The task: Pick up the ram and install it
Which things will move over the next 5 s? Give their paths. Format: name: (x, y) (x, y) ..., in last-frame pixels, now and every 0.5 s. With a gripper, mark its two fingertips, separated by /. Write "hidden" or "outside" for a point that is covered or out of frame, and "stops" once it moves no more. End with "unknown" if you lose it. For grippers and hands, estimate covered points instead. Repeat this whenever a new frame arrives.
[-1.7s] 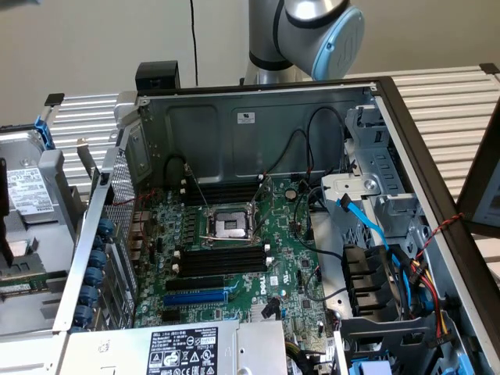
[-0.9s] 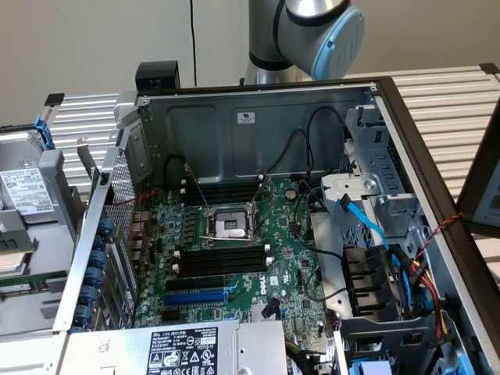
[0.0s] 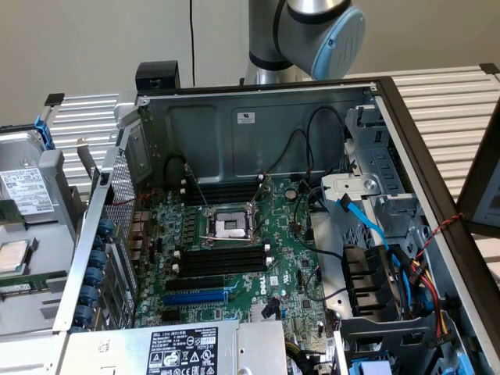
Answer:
green RAM stick: (0, 213) (0, 199) (0, 189) (1, 181) (3, 174) (16, 170) (32, 168) (50, 166) (70, 165) (90, 164) (109, 162)
black robot gripper: outside outside outside outside (3, 172)/(5, 167) (20, 169)/(23, 165) (41, 166)/(44, 161) (62, 164)/(65, 159) (82, 163)/(85, 158) (103, 162)/(106, 157) (124, 161)/(126, 156)

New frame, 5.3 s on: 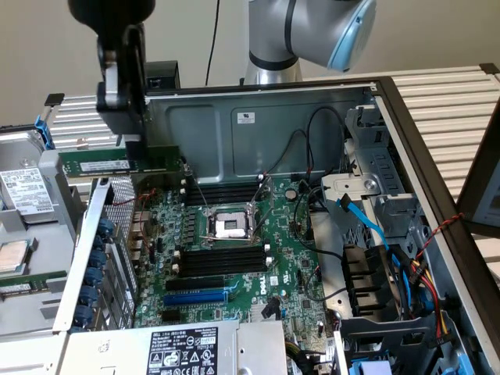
green RAM stick: (121, 162) (141, 163) (161, 165) (181, 166) (192, 166) (203, 165) (212, 165) (215, 168) (217, 170) (219, 172) (223, 177)
black robot gripper: (136, 160)/(138, 155) (157, 161)/(159, 157) (178, 163)/(179, 158) (198, 164)/(199, 159) (210, 164)/(210, 159) (221, 163)/(221, 159) (230, 164)/(230, 159) (233, 166)/(233, 161) (235, 169)/(235, 164) (238, 171)/(237, 166) (242, 176)/(241, 171)

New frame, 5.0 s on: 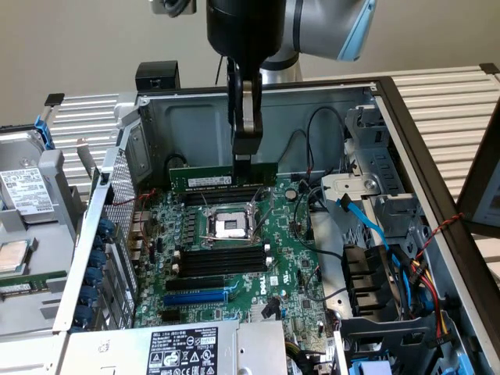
green RAM stick: (223, 177) (230, 185) (236, 191) (241, 197) (245, 203) (239, 206) (234, 210) (230, 214) (225, 219) (221, 223) (222, 228)
black robot gripper: (242, 176)/(241, 171) (248, 183)/(247, 178) (254, 189)/(253, 185) (259, 195)/(259, 191) (262, 202)/(262, 197) (257, 204)/(256, 200) (251, 208)/(250, 203) (246, 213)/(246, 208) (241, 217)/(241, 213) (236, 222)/(236, 217) (236, 227)/(236, 222)

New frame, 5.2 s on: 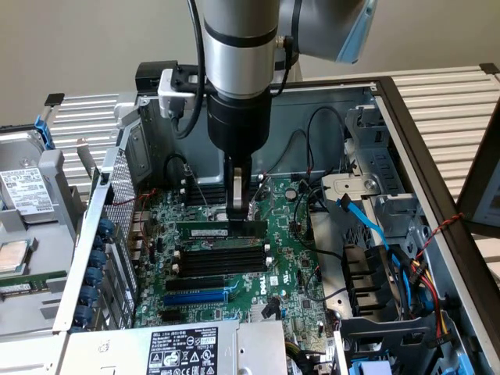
green RAM stick: (222, 230) (222, 236) (223, 242) (223, 246) (223, 250) (223, 254) stops
black robot gripper: (236, 229)/(236, 224) (236, 235)/(236, 230) (236, 240)/(236, 235) (236, 244)/(236, 240) (237, 249)/(237, 244) (236, 252)/(236, 248) (235, 253)/(235, 248) stops

